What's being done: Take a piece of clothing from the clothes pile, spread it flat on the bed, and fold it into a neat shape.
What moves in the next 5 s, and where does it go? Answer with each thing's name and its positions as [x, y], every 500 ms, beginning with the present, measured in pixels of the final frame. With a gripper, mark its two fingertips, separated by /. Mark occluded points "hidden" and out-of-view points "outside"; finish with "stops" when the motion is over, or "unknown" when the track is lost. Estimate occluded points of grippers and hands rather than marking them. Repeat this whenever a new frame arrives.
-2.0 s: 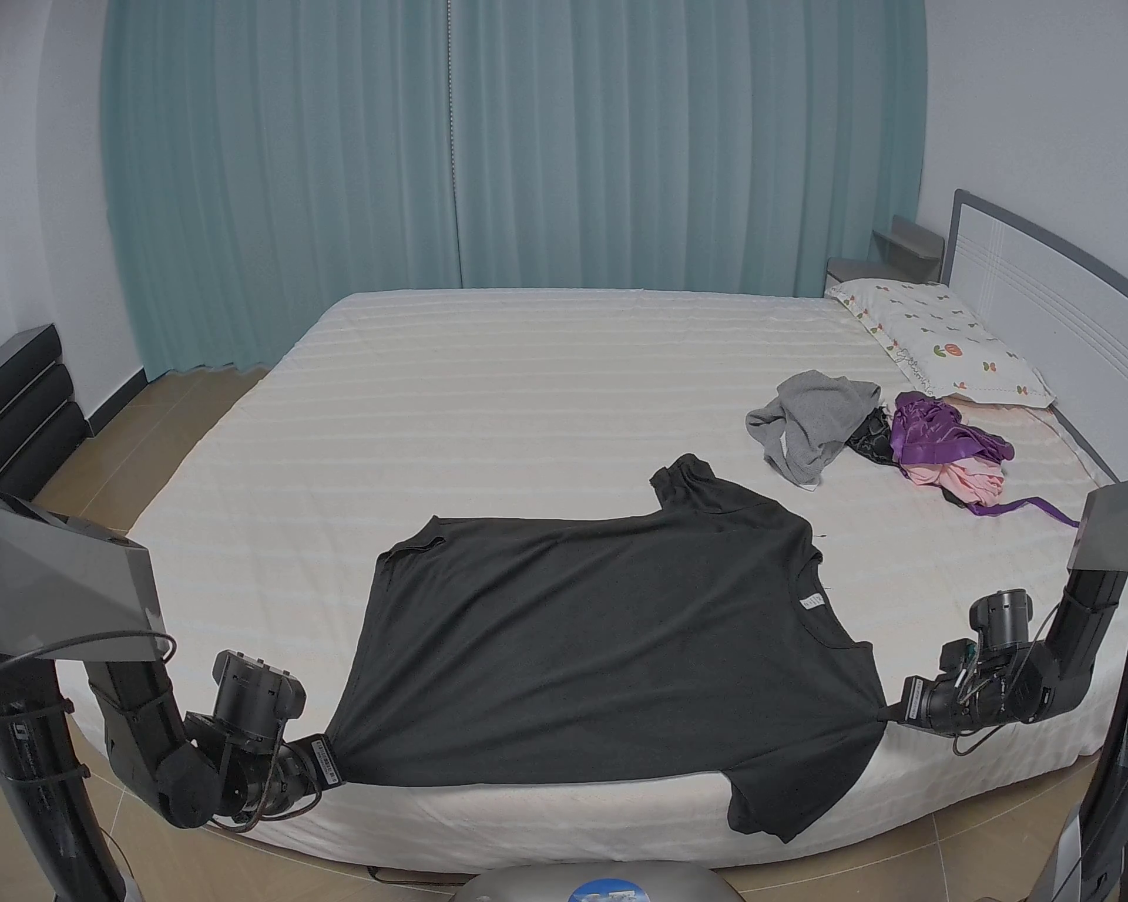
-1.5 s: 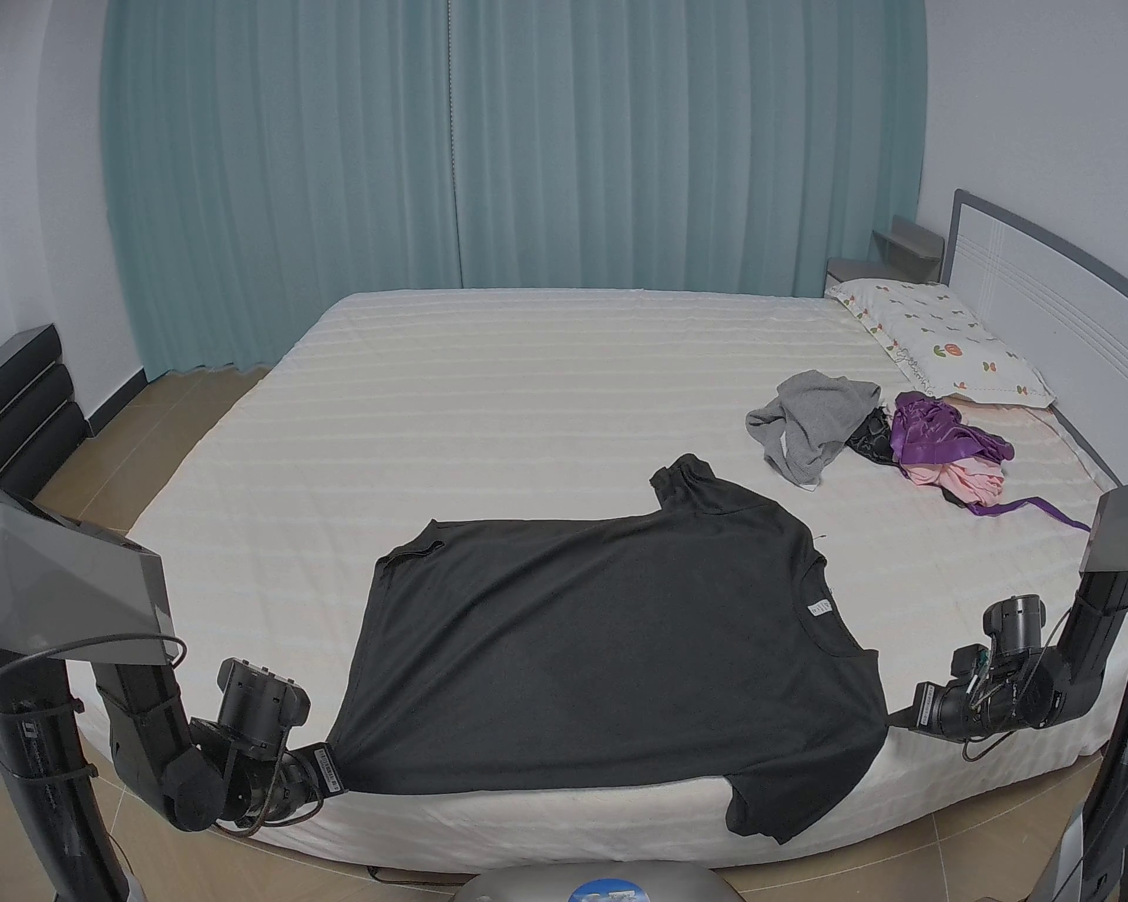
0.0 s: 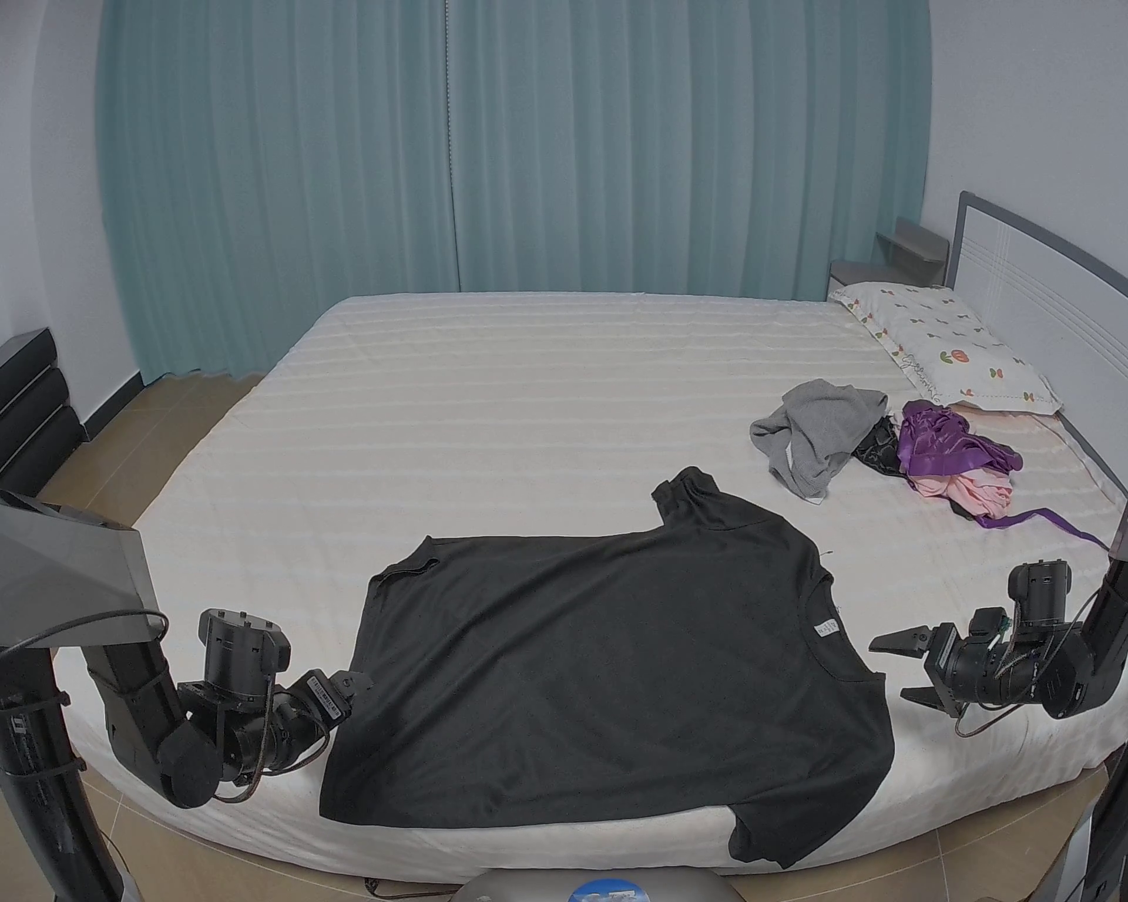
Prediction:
black T-shirt: [626, 678] [645, 680] [649, 690] [652, 696] [652, 696] [652, 696] [652, 696] [649, 694] [649, 694] [647, 693] [638, 685]
robot's left gripper: [309, 729]/[366, 684] [311, 729]/[368, 683] [335, 722]/[393, 673] [370, 627]/[426, 572] [415, 566]/[467, 514] [436, 584]/[487, 537] [419, 570]/[467, 524] [371, 550]/[411, 499] [391, 575]/[435, 528] [408, 551]/[411, 549] [389, 516]/[391, 513]
robot's right gripper: [873, 647]/[904, 693] [870, 645]/[901, 690] [862, 649]/[894, 693] [861, 651]/[893, 695] [860, 654]/[892, 698] [858, 658]/[891, 702] [857, 660]/[890, 704] [857, 662]/[890, 706] [856, 663]/[889, 706] [855, 662]/[889, 705] [861, 623]/[891, 667]

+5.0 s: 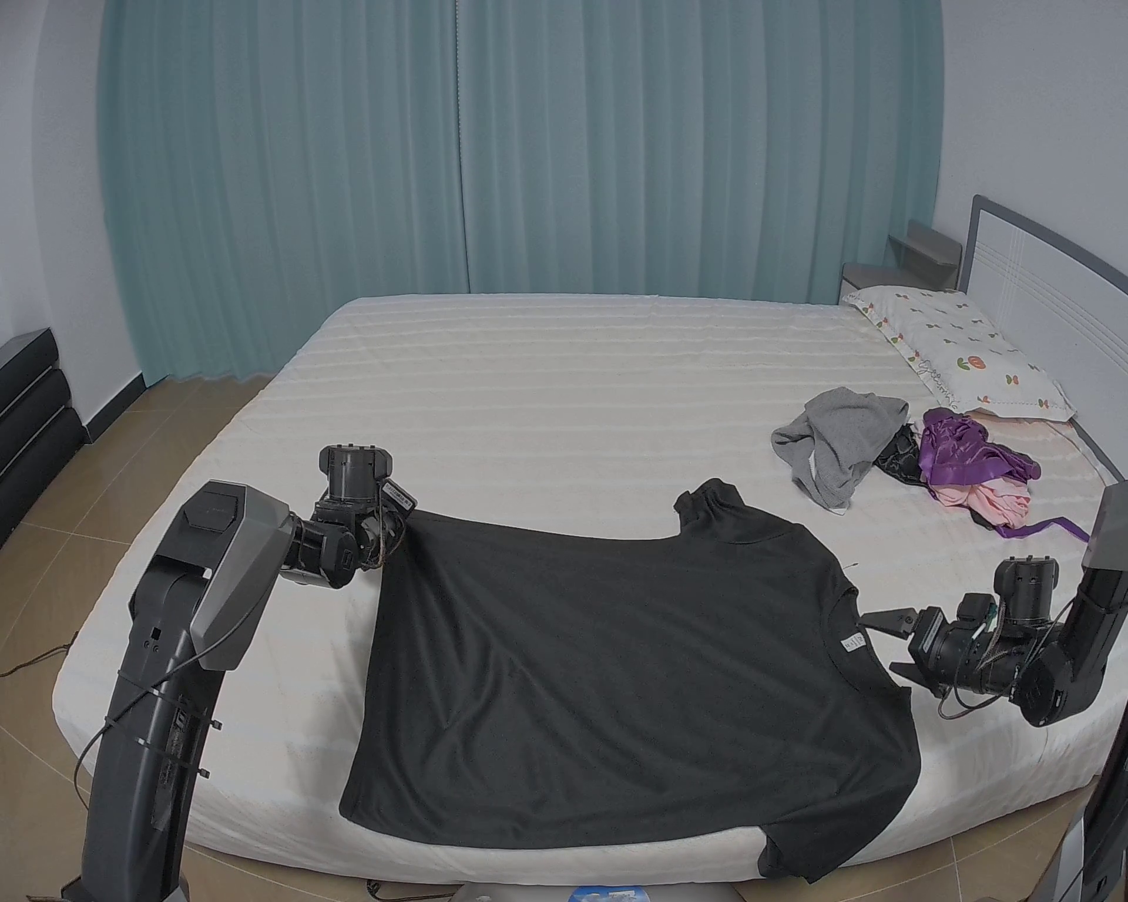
black T-shirt: [638, 685] [637, 684] [637, 684] [638, 687] [636, 683] [634, 663] [635, 659] [638, 669] stops
robot's left gripper: [389, 516]/[391, 513] [389, 517]/[391, 513] [383, 511]/[385, 508] [373, 525]/[375, 522] [376, 519]/[378, 516] [375, 505]/[377, 502] [378, 495]/[380, 492] [373, 530]/[395, 499] [357, 557]/[395, 505] [349, 574]/[390, 518] [389, 525]/[433, 472]
robot's right gripper: [861, 623]/[891, 667] [846, 565]/[880, 608] [809, 507]/[851, 540] [779, 523]/[823, 548] [802, 537]/[805, 539] [830, 500]/[832, 501] [842, 480]/[844, 482] [825, 504]/[841, 515] [826, 507]/[868, 537] [850, 549]/[889, 587] [868, 567]/[896, 619]

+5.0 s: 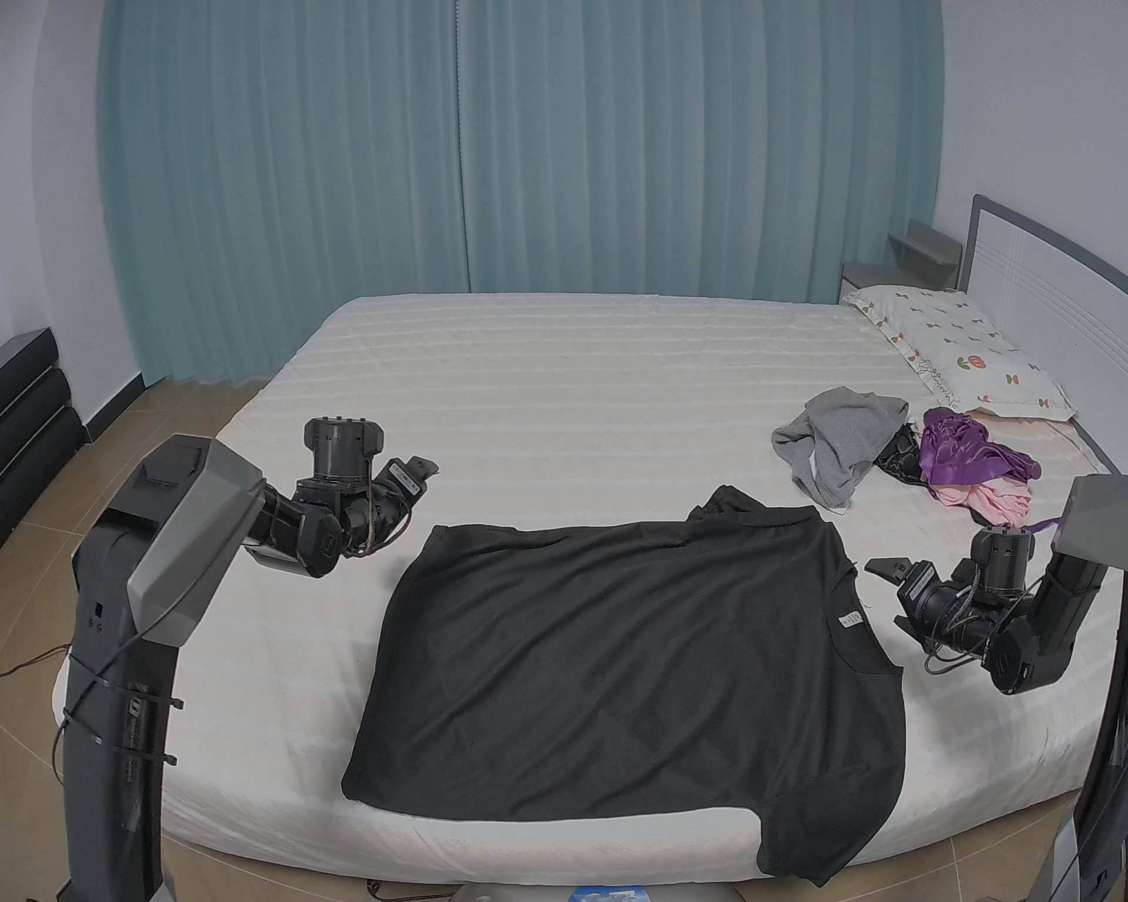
robot's left gripper: [389, 525]/[433, 472] [416, 535]/[459, 487] [418, 550]/[462, 507] [430, 545]/[450, 527] [418, 515]/[420, 513] [407, 518]/[409, 515] [398, 519]/[400, 517] [389, 518]/[391, 516] [379, 531]/[405, 505] [357, 544]/[396, 494] [346, 596]/[390, 539]
robot's right gripper: [868, 567]/[896, 619] [852, 596]/[880, 648] [845, 601]/[875, 651] [839, 601]/[869, 652] [841, 600]/[871, 650] [842, 600]/[871, 650] [843, 598]/[873, 648] [845, 599]/[874, 649] [845, 599]/[875, 648] [845, 597]/[877, 644] [843, 609]/[878, 653]

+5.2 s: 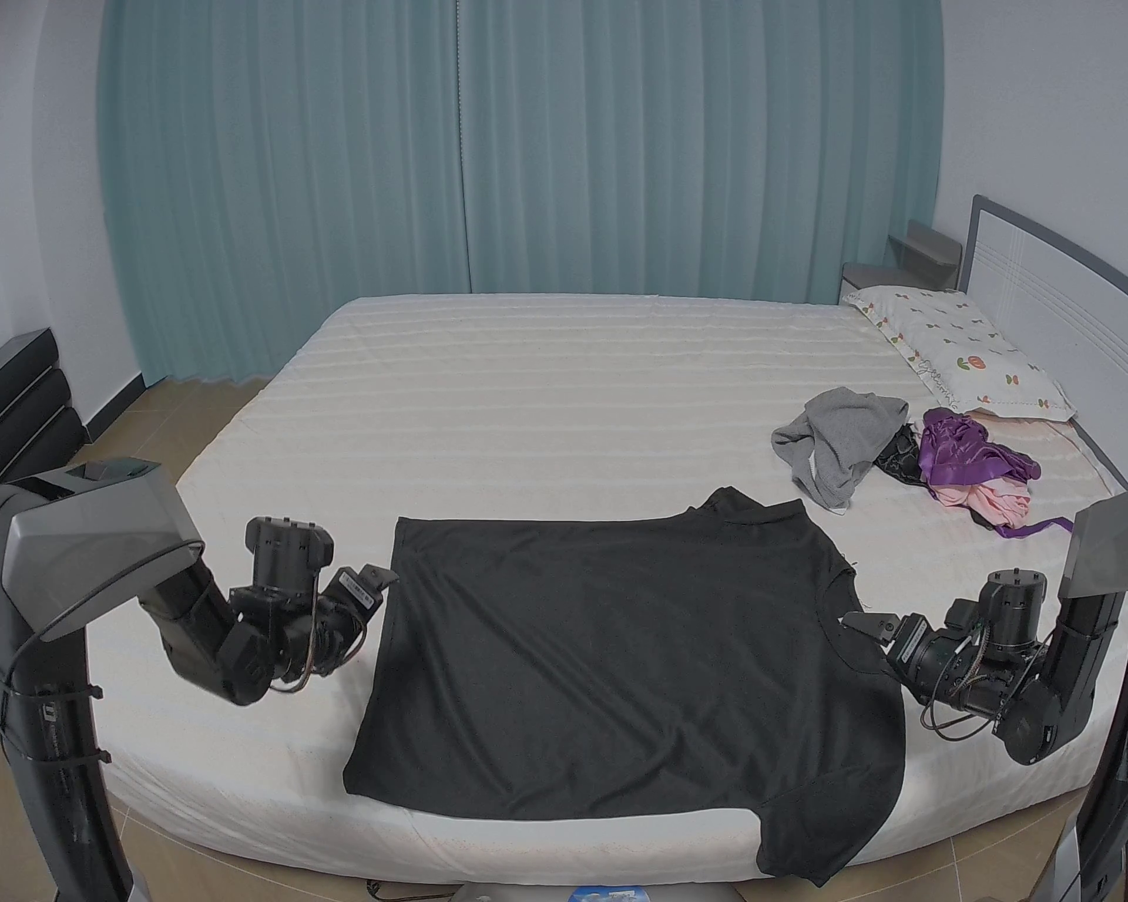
black T-shirt: [634, 671] [634, 671] [636, 631] [636, 622] [612, 626] [603, 631] stops
robot's left gripper: [346, 638]/[391, 578] [357, 726]/[403, 665] [359, 732]/[406, 672] [362, 726]/[406, 663] [362, 730]/[409, 669] [323, 744]/[380, 701] [310, 738]/[369, 702] [330, 723]/[355, 708] [324, 724]/[327, 722] [327, 714]/[331, 712] [327, 713]/[330, 710]
robot's right gripper: [845, 620]/[880, 664] [843, 678]/[878, 719] [838, 694]/[874, 733] [837, 694]/[874, 734] [832, 698]/[870, 737] [831, 699]/[869, 738] [830, 700]/[868, 738] [830, 699]/[868, 737] [830, 699]/[869, 737] [839, 699]/[882, 730] [825, 684]/[865, 712]

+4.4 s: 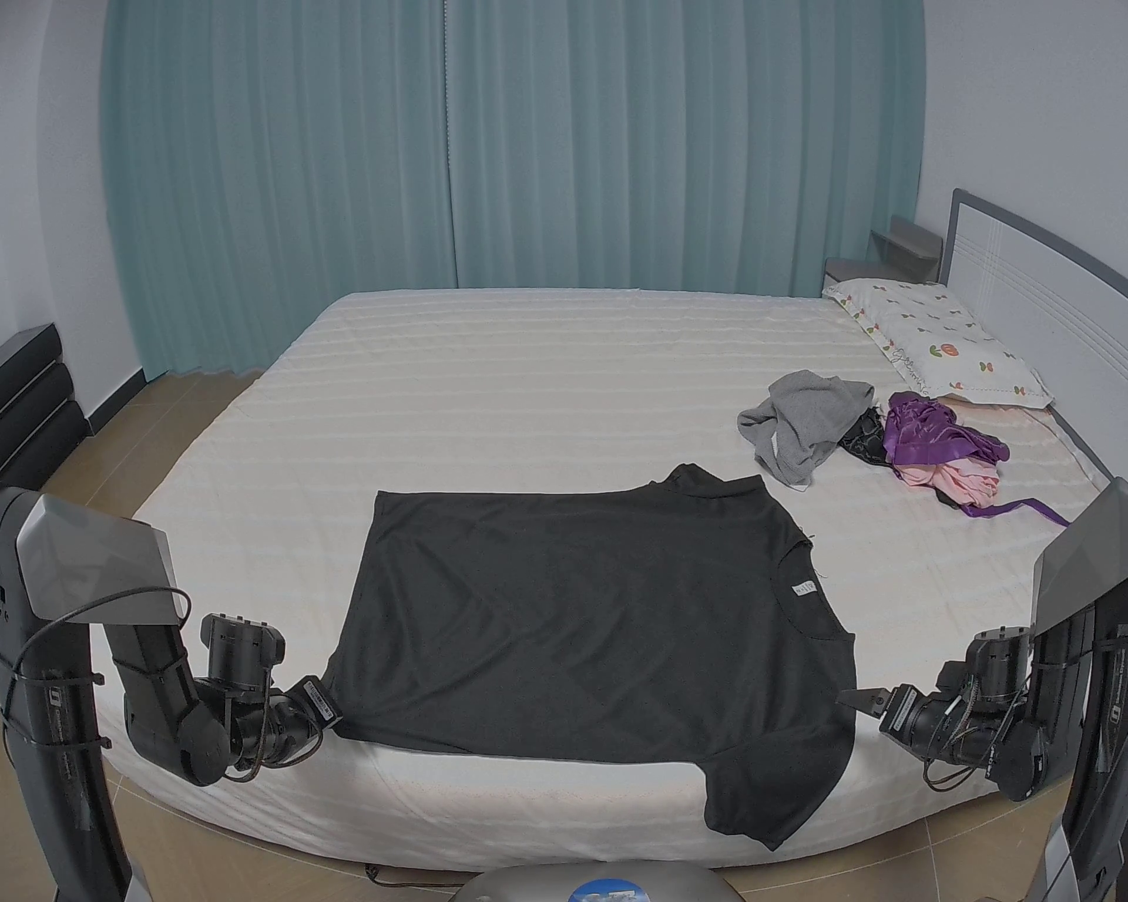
robot's left gripper: [327, 716]/[330, 714] [327, 713]/[330, 710] [327, 713]/[330, 710] [327, 712]/[331, 710] [327, 713]/[330, 710] [327, 713]/[330, 710] [327, 713]/[330, 710] [327, 712]/[330, 710] [321, 726]/[324, 724] [315, 730]/[318, 728] [306, 745]/[310, 744]
robot's right gripper: [842, 698]/[884, 729] [826, 686]/[869, 717] [843, 676]/[845, 678] [838, 639]/[843, 642] [823, 652]/[866, 678] [809, 735]/[857, 744] [792, 732]/[826, 736] [839, 734]/[842, 734] [853, 746]/[855, 746] [863, 751]/[866, 752] [875, 770]/[878, 770]

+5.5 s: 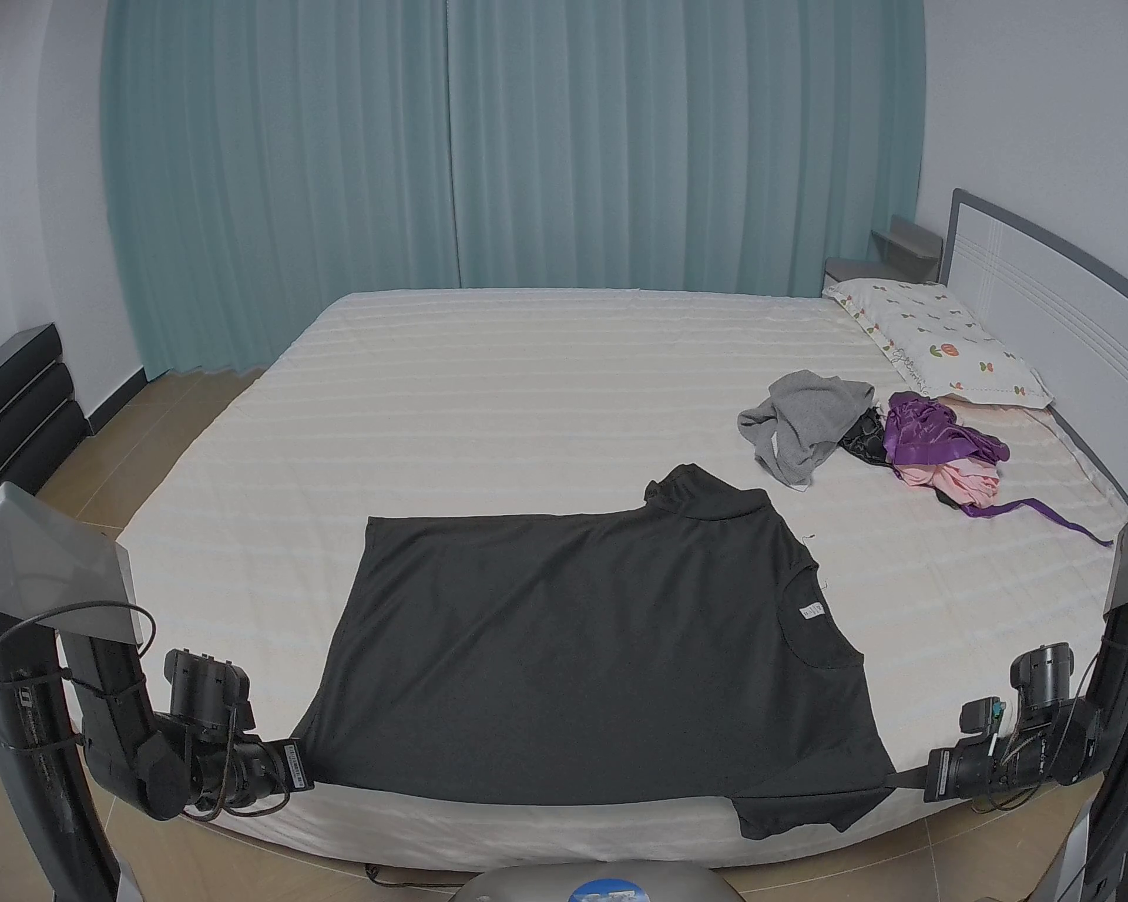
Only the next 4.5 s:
black T-shirt: [604, 661] [603, 680] [603, 693] [603, 700] [604, 679] [604, 664] [605, 654] stops
robot's left gripper: [296, 766]/[301, 765] [290, 795]/[294, 795] [285, 809]/[290, 809] [277, 822]/[282, 823] [280, 746]/[284, 746] [273, 703]/[278, 702] [267, 700]/[271, 698] [270, 695]/[275, 694] [282, 665]/[286, 664] [292, 653]/[296, 651]
robot's right gripper: [888, 782]/[890, 782] [895, 791]/[898, 791] [902, 809]/[904, 808] [906, 808]/[909, 807] [908, 756]/[911, 756] [909, 705]/[911, 705] [902, 698]/[905, 698] [907, 687]/[910, 688] [894, 673]/[897, 673] [881, 655]/[884, 656]

